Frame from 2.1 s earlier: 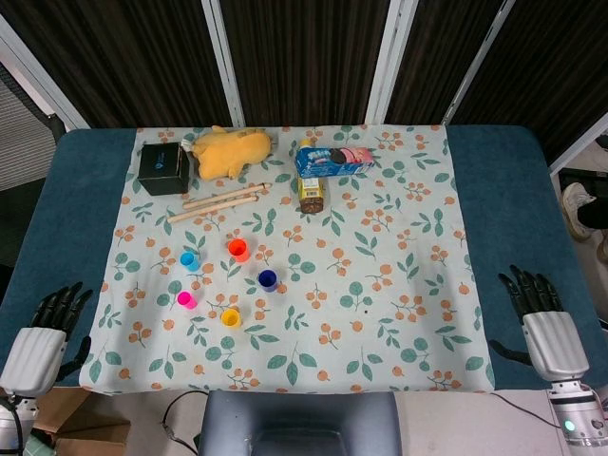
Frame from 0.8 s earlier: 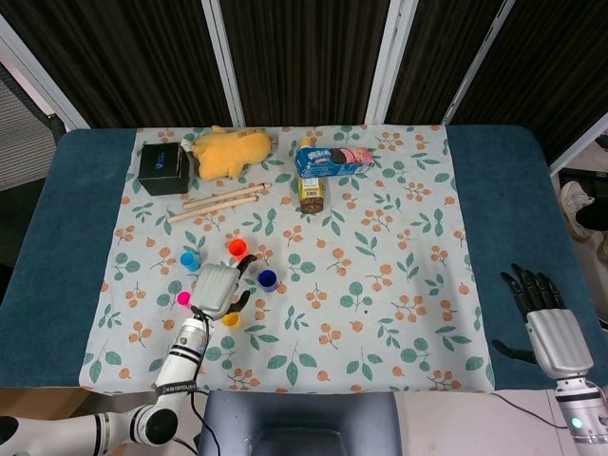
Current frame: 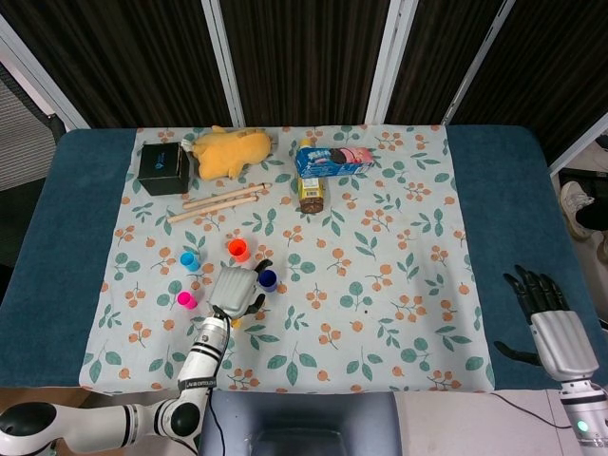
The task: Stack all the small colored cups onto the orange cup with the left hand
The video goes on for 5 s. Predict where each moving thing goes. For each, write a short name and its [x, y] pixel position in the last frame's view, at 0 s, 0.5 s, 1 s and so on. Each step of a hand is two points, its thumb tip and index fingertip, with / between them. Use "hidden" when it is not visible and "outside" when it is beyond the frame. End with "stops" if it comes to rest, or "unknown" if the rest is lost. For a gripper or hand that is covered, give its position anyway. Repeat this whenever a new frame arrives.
dark blue cup: [268, 280] [267, 281] [258, 265] [232, 240] [233, 248] stops
yellow cup: [231, 318] [231, 318] [231, 318] [231, 318] [231, 318] [231, 318] [231, 318] [231, 318] [231, 317] [232, 315] [226, 274]
left robot hand: [263, 295]/[271, 262] [265, 293]/[270, 268] [258, 275]/[261, 253] [232, 250]/[233, 228] [232, 258]/[233, 229] [235, 293]/[243, 246] [229, 332]/[242, 285] [224, 338]/[235, 295] [226, 331]/[235, 298] [229, 326]/[235, 303] [226, 284]/[229, 263]

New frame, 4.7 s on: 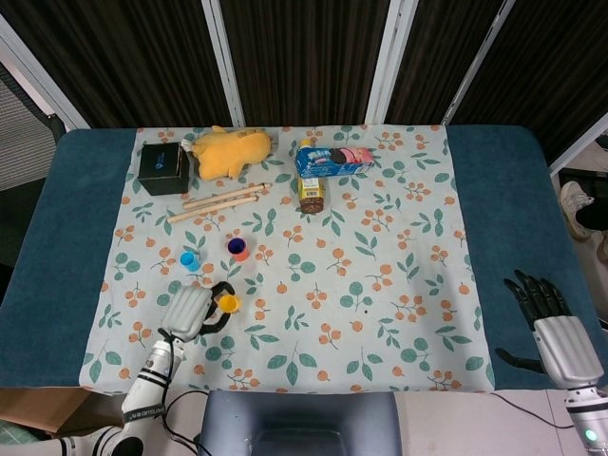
yellow cup: [229, 303] [224, 255] [226, 242] [234, 247] stops
light blue cup: [190, 261] hidden hidden hidden hidden [190, 261] [190, 261] [189, 258] [192, 251] [219, 239] [230, 239]
left robot hand: [228, 313]/[234, 292] [225, 265]/[226, 243] [228, 251]/[228, 231] [232, 257]/[230, 222] [211, 264]/[210, 223] [191, 271]/[192, 238] [191, 270]/[193, 247] [191, 266]/[192, 249] [194, 259]/[195, 242] [221, 247]/[223, 230] [232, 248]/[235, 230]

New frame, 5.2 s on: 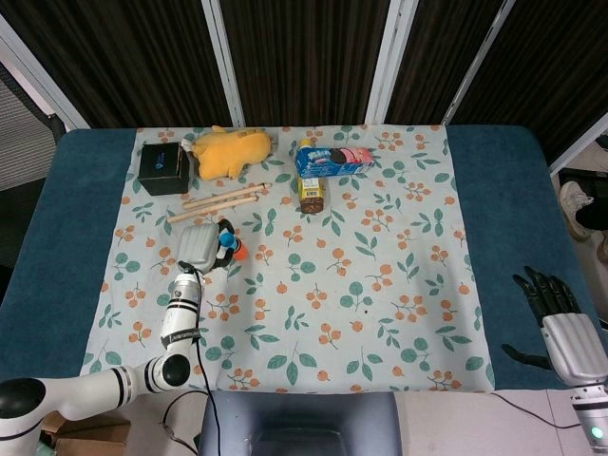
pink cup: hidden hidden hidden [187, 300] [187, 300] [187, 298] [184, 294] [211, 244] [221, 236] [227, 241] [232, 243]
left robot hand: [231, 250]/[234, 232] [235, 255]/[235, 214] [220, 293]/[225, 245] [196, 316]/[203, 270] [193, 313]/[199, 279] [188, 308]/[194, 288] [186, 303]/[190, 287] [214, 253]/[217, 237] [224, 246]/[225, 229] [228, 249]/[230, 232] [234, 252]/[236, 235]
right robot hand: [503, 346]/[514, 276] [503, 346]/[515, 276] [497, 350]/[504, 281] [491, 355]/[498, 285] [491, 356]/[497, 286] [491, 356]/[496, 286] [490, 356]/[494, 287] [491, 355]/[496, 285] [497, 352]/[503, 281] stops

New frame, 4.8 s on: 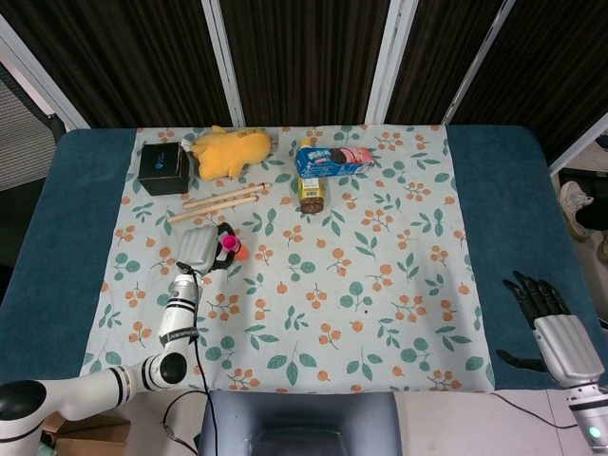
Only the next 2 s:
left robot hand: [233, 252]/[235, 235] [236, 253]/[237, 235] [239, 252]/[240, 235] [238, 254]/[235, 215] [217, 274]/[221, 226]

